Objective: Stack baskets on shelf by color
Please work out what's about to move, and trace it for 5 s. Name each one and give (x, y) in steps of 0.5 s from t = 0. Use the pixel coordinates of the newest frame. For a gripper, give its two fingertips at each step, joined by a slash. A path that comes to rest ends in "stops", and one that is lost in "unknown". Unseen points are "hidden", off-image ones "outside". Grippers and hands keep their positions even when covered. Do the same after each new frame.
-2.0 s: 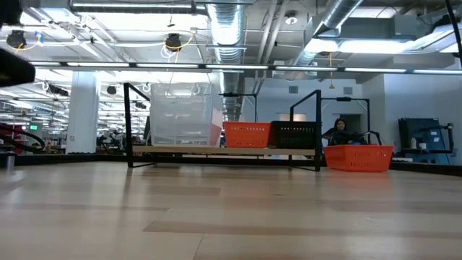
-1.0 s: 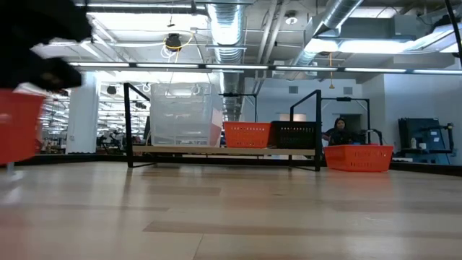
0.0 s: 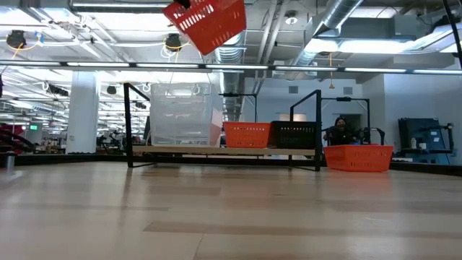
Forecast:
orange plastic basket: (208, 19) (206, 32) (204, 43) (205, 45) (206, 46) (212, 51) (231, 65) (245, 77) (241, 93) (240, 110) (243, 120)
robot's left gripper: (188, 8)/(188, 8) (184, 28)/(184, 28) (187, 32)/(187, 32) (187, 33)/(187, 33) outside outside (109, 29)/(109, 29) (111, 28)/(111, 28) (105, 16)/(105, 16) stops
robot's right gripper: outside outside/(231, 0) (216, 20)/(225, 25) (218, 48)/(220, 49) (221, 51)/(221, 51) (226, 59)/(226, 59) (240, 68)/(240, 68) (264, 77)/(264, 77) (253, 100)/(253, 100) (256, 116)/(256, 116) (254, 120)/(258, 121)

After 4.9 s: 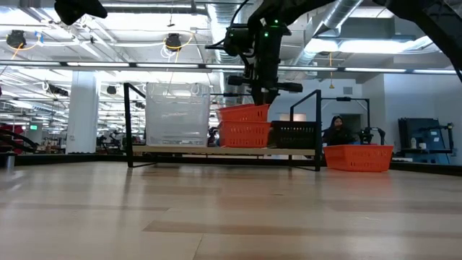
orange plastic basket: (243, 118) (243, 131) stops
orange plastic basket: (358, 157) (358, 157) (358, 157) (358, 157) (358, 157) (358, 157) (358, 157) (355, 132) (353, 106) (350, 80) (304, 94)
robot's right gripper: (255, 121)/(257, 121) (246, 108)/(257, 110) (270, 68)/(279, 71) (303, 55)/(311, 57) (372, 93)/(383, 93) (379, 127)/(392, 127) (370, 142)/(390, 143) (379, 158)/(400, 159) (394, 155)/(395, 155) (379, 76)/(379, 76) (280, 37)/(280, 37)

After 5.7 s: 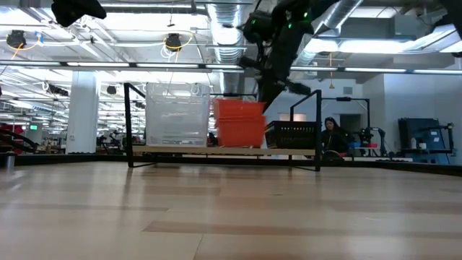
orange plastic basket: (239, 113) (238, 121) (238, 126) stops
robot's left gripper: (105, 18)/(105, 18) (105, 18)/(105, 18) (105, 18)/(105, 18) (105, 18)/(105, 18) (101, 16)/(101, 16) (103, 13)/(103, 13) (108, 23)/(108, 23) (119, 32)/(119, 32) (126, 28)/(126, 28) stops
robot's right gripper: (258, 113)/(258, 114) (253, 111)/(257, 113) (242, 94)/(255, 103) (285, 32)/(301, 43) outside outside outside outside outside outside outside

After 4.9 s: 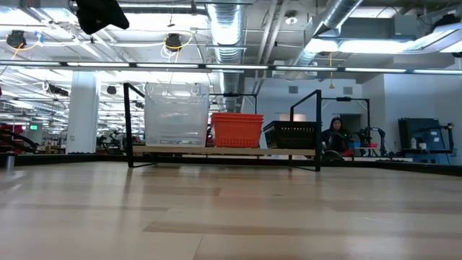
black plastic basket: hidden hidden hidden hidden hidden hidden (451, 160) (394, 84) (316, 46) (273, 65) (275, 86)
robot's right gripper: outside outside outside outside outside outside outside (455, 105)/(456, 105) (324, 43)/(324, 44) (283, 64)/(284, 64) (282, 87)/(282, 87)

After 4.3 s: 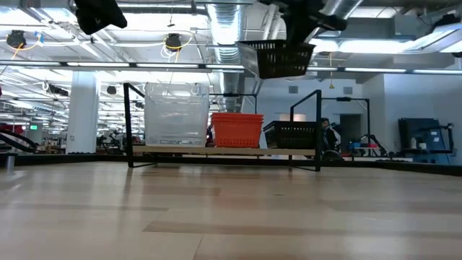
black plastic basket: (276, 58) (270, 74) (284, 103) (280, 110) (281, 118) (283, 129) stops
black plastic basket: (292, 135) (292, 135) (292, 135) (286, 135) (282, 134) stops
robot's left gripper: (124, 26)/(124, 26) (122, 29)/(122, 29) (122, 29)/(122, 29) (121, 30)/(121, 30) (121, 30)/(121, 30) (121, 30)/(121, 30) (111, 38)/(111, 38) (108, 82)/(108, 82) (119, 103)/(119, 103) (108, 48)/(108, 48) (107, 72)/(107, 72)
robot's right gripper: (289, 57)/(289, 57) (278, 75)/(278, 75) (290, 101)/(290, 101) (285, 114)/(286, 114) (280, 113)/(287, 115) (266, 79)/(280, 85) (259, 50)/(260, 51) (254, 24)/(254, 24) outside outside outside

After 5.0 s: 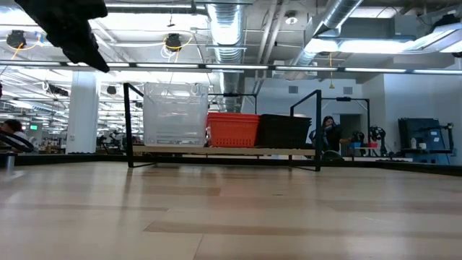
robot's left gripper: (107, 72)/(107, 72) (120, 78)/(120, 78) (137, 88)/(137, 88) (134, 75)/(134, 75) (104, 78)/(104, 78) (125, 88)/(125, 88) (132, 89)/(132, 89) (137, 42)/(137, 42) (112, 31)/(112, 31) stops
robot's right gripper: outside outside outside outside outside outside outside outside (291, 55)/(291, 55) (266, 108)/(266, 108) (265, 120)/(265, 120)

